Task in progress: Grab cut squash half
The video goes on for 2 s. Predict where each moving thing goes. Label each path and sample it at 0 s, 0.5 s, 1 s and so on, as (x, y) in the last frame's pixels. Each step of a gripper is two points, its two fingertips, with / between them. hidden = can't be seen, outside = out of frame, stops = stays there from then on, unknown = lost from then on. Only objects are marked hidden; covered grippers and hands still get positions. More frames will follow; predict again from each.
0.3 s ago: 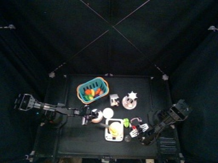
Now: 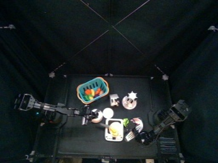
robot's right gripper: (124, 130)/(130, 124) (112, 134)/(116, 127) (111, 133)/(115, 126) (110, 132)/(115, 126) (110, 130)/(113, 126)

